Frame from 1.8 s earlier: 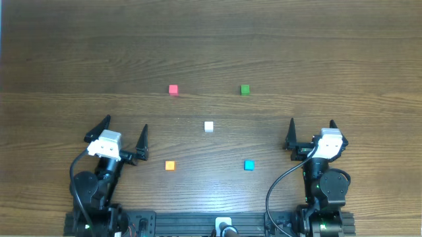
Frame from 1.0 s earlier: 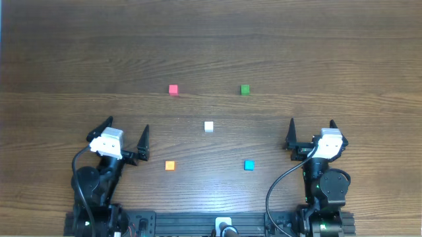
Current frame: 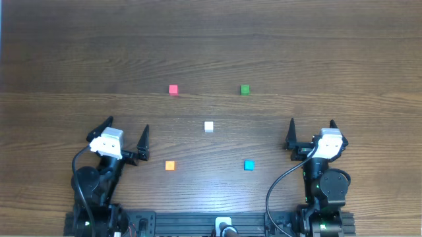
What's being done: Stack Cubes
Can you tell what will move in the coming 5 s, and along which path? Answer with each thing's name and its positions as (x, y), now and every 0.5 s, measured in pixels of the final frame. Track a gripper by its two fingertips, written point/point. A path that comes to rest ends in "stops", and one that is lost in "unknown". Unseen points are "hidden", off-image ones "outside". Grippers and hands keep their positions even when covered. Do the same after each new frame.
left gripper: (111, 117)/(148, 125) (101, 103)/(140, 110) (91, 90)/(133, 95) (120, 62)/(158, 63) (154, 81)/(186, 81) (158, 84)/(188, 84) (161, 87)/(188, 87) (164, 88)/(184, 88) (167, 89)/(181, 89) (169, 90)/(178, 90) (171, 92)/(181, 92)

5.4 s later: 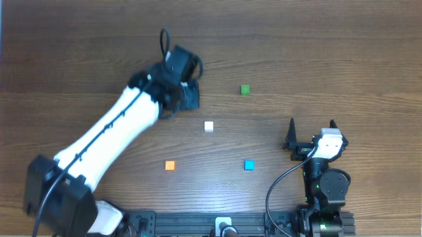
left gripper: (181, 101)/(191, 101) (196, 124)/(206, 124) (202, 124)/(211, 124) (204, 125)/(213, 125) (204, 124)/(214, 124) (204, 124)/(214, 124) (204, 123)/(214, 123) (205, 123)/(214, 123) (196, 127)/(211, 127) (184, 131)/(207, 131) (175, 140)/(201, 140)

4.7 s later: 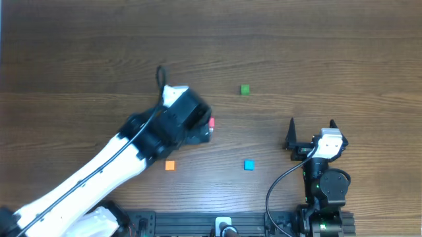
left gripper: (179, 133)/(206, 133) (171, 145)/(197, 145) (164, 158)/(189, 158) (160, 165)/(182, 165) (163, 165)/(178, 165) (169, 161)/(178, 161) (187, 141)/(196, 141) (205, 121)/(214, 121) stops

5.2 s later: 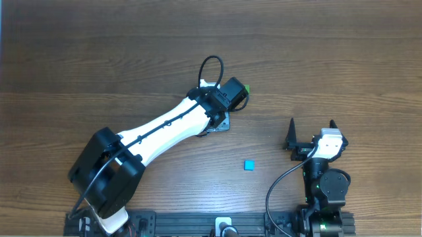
left gripper: (205, 121)/(214, 121) (200, 114)/(224, 114) (108, 67)/(153, 51) (93, 93)/(134, 87) (93, 110)/(132, 109) (94, 115)/(133, 115) (97, 118)/(134, 118) stops
right gripper: (292, 118)/(332, 120) (292, 118)/(332, 120) (292, 118)/(332, 120) (292, 118)/(332, 120) (292, 118)/(332, 120) (292, 118)/(332, 120) (292, 118)/(332, 120) (292, 118)/(331, 120) (288, 121)/(330, 116) (282, 127)/(327, 109) (265, 116)/(306, 101)

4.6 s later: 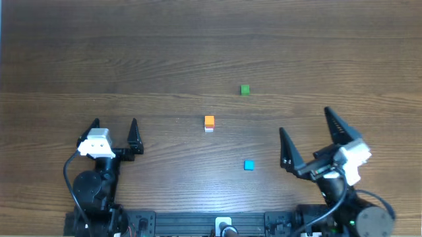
right gripper: (281, 128)/(326, 107) (261, 113)/(301, 100) (241, 99)/(276, 93) (228, 88)/(259, 87) (230, 89)/(259, 89) (229, 90)/(258, 90) (230, 90)/(257, 90) (233, 90)/(256, 90) (237, 90)/(252, 90) stops

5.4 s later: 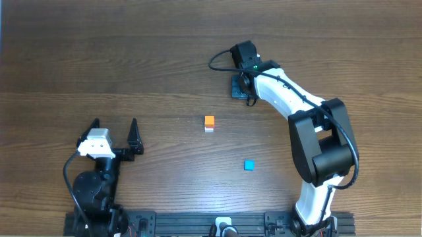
right gripper: (240, 90)/(249, 90) (241, 90)/(251, 90) (221, 106)/(231, 106) (209, 116)/(219, 116) (206, 118)/(215, 118) (204, 119)/(214, 119) (204, 119)/(214, 119) (205, 119)/(215, 119) (202, 119)/(218, 119) (200, 127)/(225, 127) (203, 140)/(231, 140)

